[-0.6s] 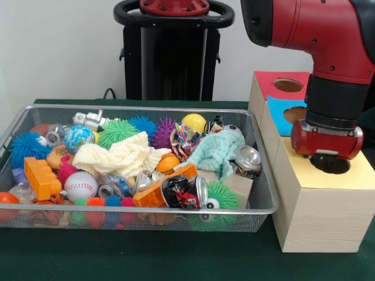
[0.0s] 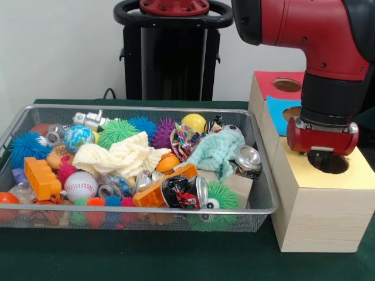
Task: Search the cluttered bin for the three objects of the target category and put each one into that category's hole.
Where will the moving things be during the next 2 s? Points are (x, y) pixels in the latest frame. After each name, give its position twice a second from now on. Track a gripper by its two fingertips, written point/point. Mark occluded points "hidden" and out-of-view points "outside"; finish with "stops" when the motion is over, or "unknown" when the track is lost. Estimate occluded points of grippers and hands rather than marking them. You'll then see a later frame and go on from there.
gripper: (308, 188)/(308, 188) (309, 178)/(309, 178) (312, 166)/(312, 166) (313, 160)/(313, 160) (310, 151)/(310, 151)

